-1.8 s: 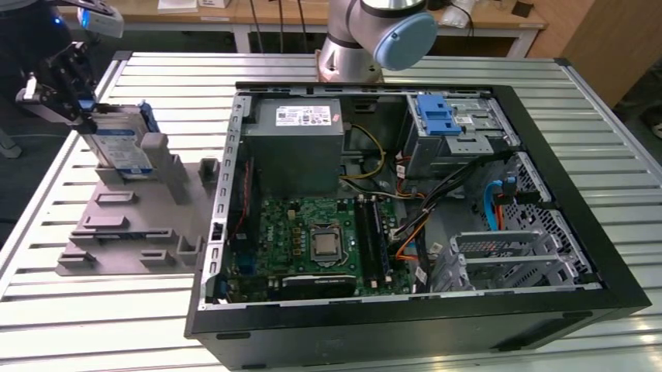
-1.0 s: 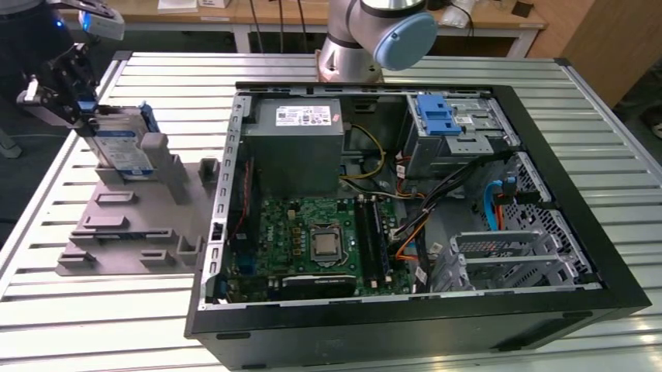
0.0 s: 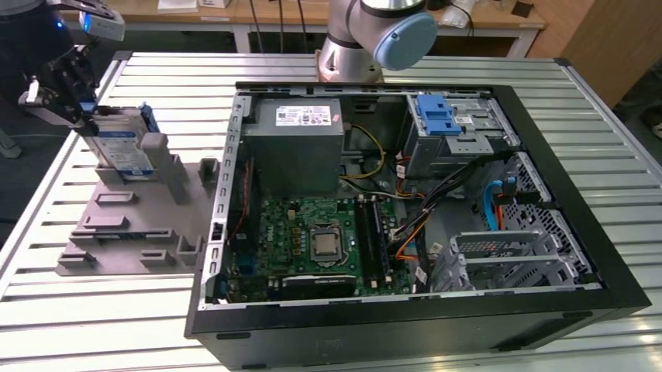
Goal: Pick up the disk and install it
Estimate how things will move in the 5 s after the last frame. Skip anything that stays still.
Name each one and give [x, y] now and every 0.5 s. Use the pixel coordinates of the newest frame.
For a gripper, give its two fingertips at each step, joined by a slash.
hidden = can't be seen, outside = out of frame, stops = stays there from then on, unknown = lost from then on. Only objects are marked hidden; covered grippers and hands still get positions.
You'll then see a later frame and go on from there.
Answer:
hard disk in blue caddy: [125, 144] [125, 143] [124, 142] [123, 139] [121, 137] [120, 135] [120, 133] stops
gripper: [99, 123]/[92, 135] [99, 123]/[92, 135] [97, 120]/[90, 132] [96, 117]/[88, 129] [94, 115]/[87, 127] [93, 113]/[85, 125] [92, 111]/[84, 124] [92, 111]/[84, 123] [91, 110]/[84, 122] stops

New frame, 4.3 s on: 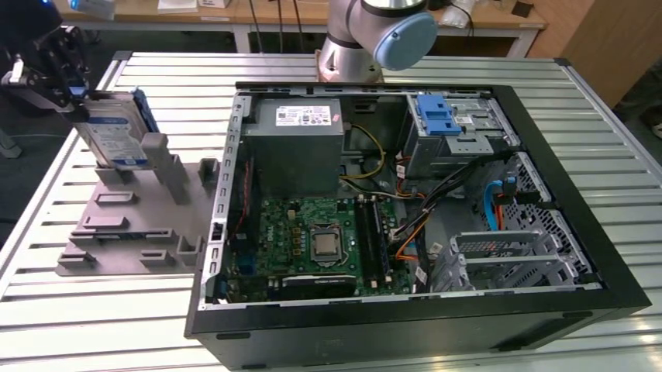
hard disk in blue caddy: [119, 131] [118, 129] [117, 128] [116, 126] [115, 124] [114, 123] stops
gripper: [91, 109]/[83, 121] [89, 107]/[82, 119] [88, 105]/[80, 117] [87, 103]/[79, 115] [86, 101]/[78, 113] [85, 100]/[76, 112] stops

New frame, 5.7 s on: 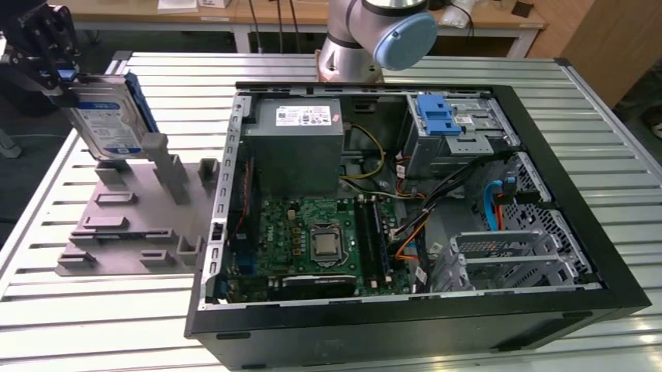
gripper: [81, 94]/[73, 106] [80, 93]/[72, 105] [80, 91]/[71, 104] [79, 90]/[70, 102] [78, 89]/[69, 101] [77, 87]/[68, 99] [76, 86]/[67, 98] [75, 84]/[66, 96] stops

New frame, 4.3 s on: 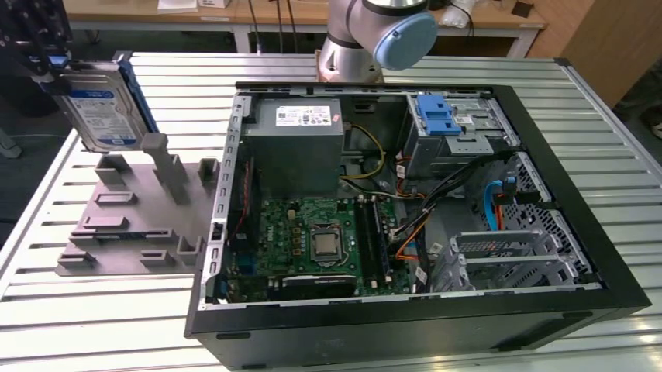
hard disk in blue caddy: [107, 107] [106, 106] [105, 105] [105, 104] [104, 103] [104, 102] [103, 100] [102, 99] stops
gripper: [74, 82]/[65, 94] [73, 81]/[64, 93] [72, 80]/[63, 92] [72, 79]/[62, 91] [71, 78]/[62, 90] [70, 77]/[61, 89] [69, 75]/[60, 87] [69, 74]/[59, 86] [68, 73]/[58, 85] stops

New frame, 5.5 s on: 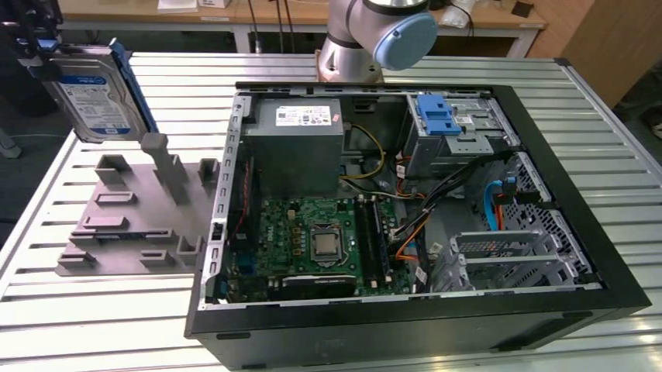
hard disk in blue caddy: [99, 94] [99, 93] [98, 91] [97, 89] [96, 87] [95, 86] [94, 84] [93, 82] [92, 80] stops
gripper: [65, 68]/[55, 80] [64, 67]/[54, 79] [63, 65]/[53, 77] [62, 63]/[52, 75] [61, 61]/[50, 73] [59, 59]/[49, 71] [58, 56]/[47, 68] [56, 54]/[46, 66] [55, 52]/[44, 64] [54, 50]/[43, 61] [52, 47]/[41, 59]

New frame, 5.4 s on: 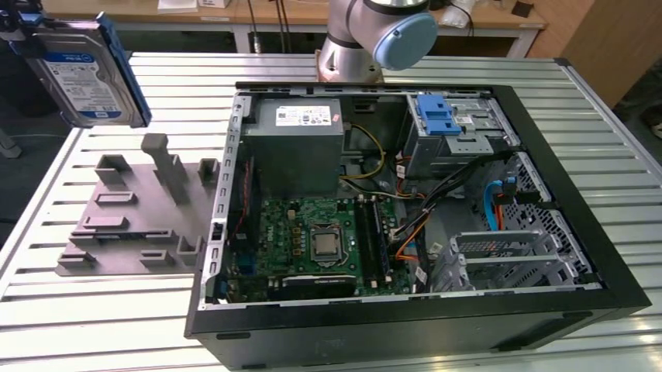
hard disk in blue caddy: [89, 74] [88, 72] [87, 70] [85, 68] [84, 65] [83, 63] [81, 61] [80, 59] [78, 56] [77, 53] [76, 51]
gripper: [51, 46]/[40, 57] [50, 43]/[38, 55] [48, 41]/[37, 52] [47, 38]/[35, 50] [45, 36]/[33, 47] [43, 32]/[31, 44] [42, 30]/[30, 42] [40, 28]/[28, 39] [38, 25]/[26, 36] [36, 21]/[24, 33] [35, 18]/[22, 29]

